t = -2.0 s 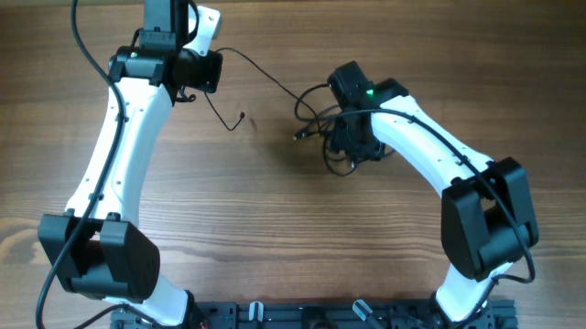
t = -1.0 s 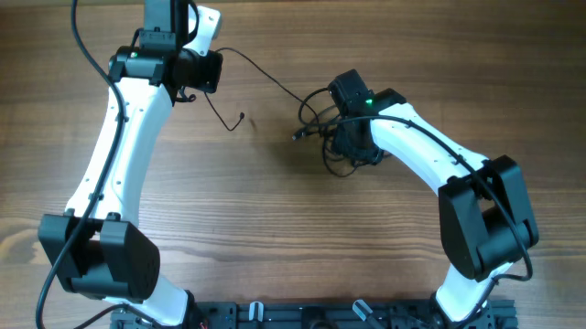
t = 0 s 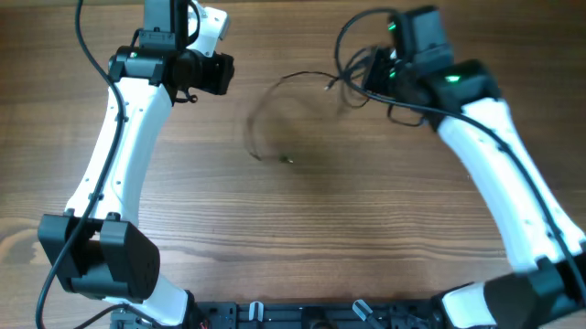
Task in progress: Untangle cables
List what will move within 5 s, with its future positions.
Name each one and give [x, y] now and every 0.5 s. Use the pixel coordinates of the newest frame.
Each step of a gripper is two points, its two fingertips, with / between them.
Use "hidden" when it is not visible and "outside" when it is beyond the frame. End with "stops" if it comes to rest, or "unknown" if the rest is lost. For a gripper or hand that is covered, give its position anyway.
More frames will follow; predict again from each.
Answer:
tangled black cables: [331, 95] [322, 100] [307, 108] [297, 109] [293, 107] [289, 106] [277, 133] stops
robot's left gripper: [211, 63]/[236, 72] [247, 61]/[269, 75] [262, 55]/[280, 71] [282, 61]/[296, 78] [293, 72]/[295, 73] [279, 67]/[280, 69] [272, 66]/[274, 68] [221, 48]/[228, 50] [189, 50]/[197, 50] [187, 53]/[196, 54] [187, 54]/[196, 55]
robot's right gripper: [378, 68]/[378, 68] [359, 68]/[359, 68] [331, 80]/[331, 80] [315, 78]/[316, 78] [314, 78]/[315, 78] [342, 81]/[356, 80] [347, 79]/[385, 84] [320, 101]/[343, 105] [277, 115]/[302, 116] [273, 115]/[285, 115] [273, 108]/[291, 109]

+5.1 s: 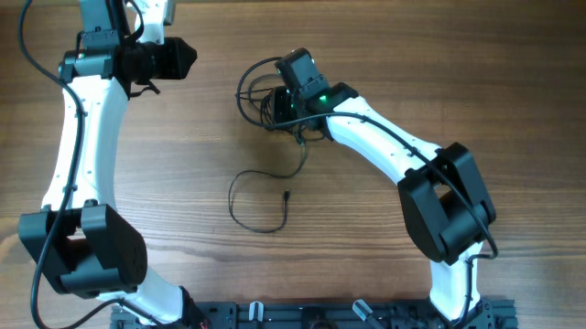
tangled black cables: [279, 133] [279, 133] [291, 133] [333, 115] [349, 134] [343, 132] [394, 122] [386, 127] [377, 132] [366, 139] [363, 139]
robot's left gripper: [187, 54]/[196, 55] [187, 54]/[196, 55] [188, 55]/[198, 55] [226, 61]/[242, 66] [277, 74]/[292, 83] [282, 77]/[295, 86] [280, 77]/[294, 87] [276, 76]/[289, 85] [269, 75]/[282, 84] stops
robot's right gripper: [274, 104]/[291, 105] [277, 97]/[292, 97] [294, 106]/[294, 106] [351, 43]/[351, 43] [359, 20]/[359, 20] outside outside outside outside [338, 47]/[357, 50] [351, 60]/[372, 65]

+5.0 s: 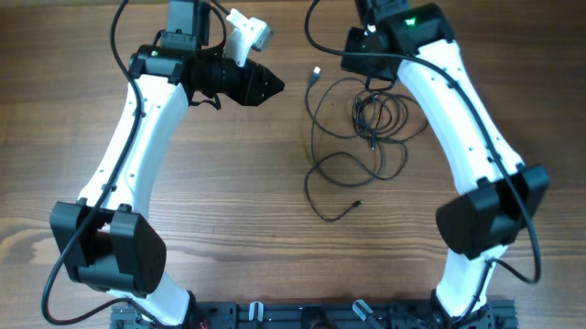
tangled black cables: [363, 139] [363, 139] [363, 139] [362, 139] [346, 120] [320, 88] [292, 104] [291, 109] [290, 112] [289, 115] [287, 117]
robot's left gripper: [269, 77]/[282, 86] [269, 78]/[282, 86] [267, 78]/[280, 86] [262, 77]/[277, 85] [246, 74]/[261, 81] [194, 63]/[211, 68] [216, 60]/[228, 67] [241, 60]/[248, 68] [267, 61]/[273, 71] [275, 66]/[279, 75] [291, 62]/[294, 72]
robot's right gripper: [351, 60]/[372, 65] [349, 85]/[365, 90] [352, 99]/[367, 104] [353, 110]/[363, 113] [345, 100]/[345, 100] [316, 30]/[317, 30] [290, 17]/[290, 17] [282, 8]/[282, 8] outside stops

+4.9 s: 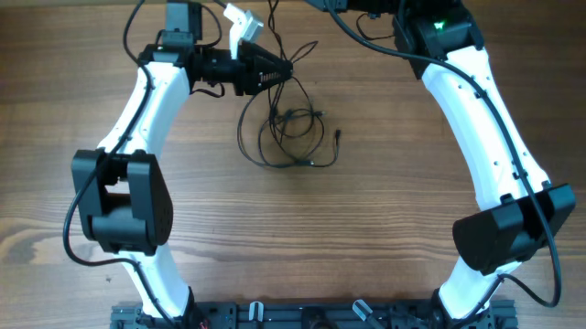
tangled black cables: [287, 117] [287, 117] [287, 121] [287, 120] [286, 119] [282, 119] [278, 119] stops
robot's left gripper: [287, 65]/[291, 74] [292, 60]/[295, 68] [278, 62]/[278, 62] [256, 61]/[256, 61] [246, 44]/[246, 44] [212, 19]/[214, 20] [184, 10]/[190, 12] [158, 23]/[178, 26] [155, 33]/[186, 36] [159, 38]/[189, 40] [160, 39]/[189, 42]
robot's right gripper: outside outside outside outside [344, 32]/[362, 41] [356, 67]/[382, 71] [358, 86]/[384, 88] [334, 117]/[360, 117] [339, 135]/[359, 138] [334, 135]/[353, 140] [328, 137]/[347, 143]

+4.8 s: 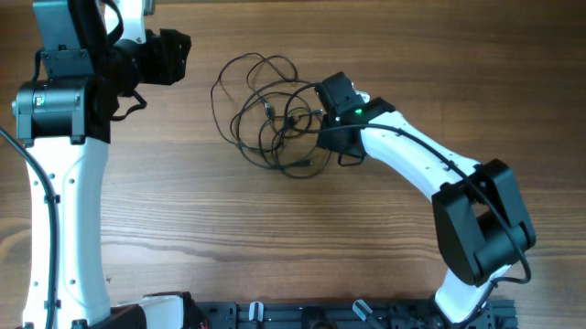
tangled black cables: [275, 119] [275, 119] [275, 119] [275, 119] [274, 119] [277, 116] [300, 109] [323, 101] [337, 98] [337, 100] [339, 105]
robot's left gripper: [159, 39]/[189, 41] [161, 42]/[190, 44] [163, 42]/[192, 44] [171, 47]/[198, 49] [179, 55]/[205, 56] [179, 56]/[205, 57] [180, 56]/[206, 57] [182, 56]/[208, 57] [191, 56]/[216, 59] [194, 57]/[220, 60] [194, 59]/[220, 63]
robot's right gripper: [327, 138]/[346, 143] [327, 139]/[346, 145] [328, 143]/[346, 150] [327, 144]/[339, 148] [324, 143]/[334, 146] [325, 137]/[325, 137] [364, 46]/[365, 46] [368, 2]/[368, 2] outside [404, 20]/[404, 20] [372, 56]/[373, 56]

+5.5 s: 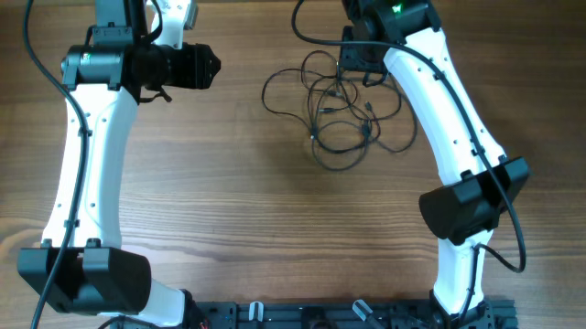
tangled black cables: [341, 111] [341, 111] [341, 111] [341, 111] [341, 111] [341, 111] [331, 115] [322, 119] [316, 120] [322, 105] [326, 93]
robot's right gripper: [357, 59]/[374, 61] [350, 56]/[369, 57] [344, 84]/[360, 85] [342, 95]/[358, 95] [350, 94]/[365, 96] [346, 102]/[361, 103] [334, 106]/[341, 106] [301, 122]/[302, 122] [336, 68]/[336, 69] [365, 4]/[365, 4] outside

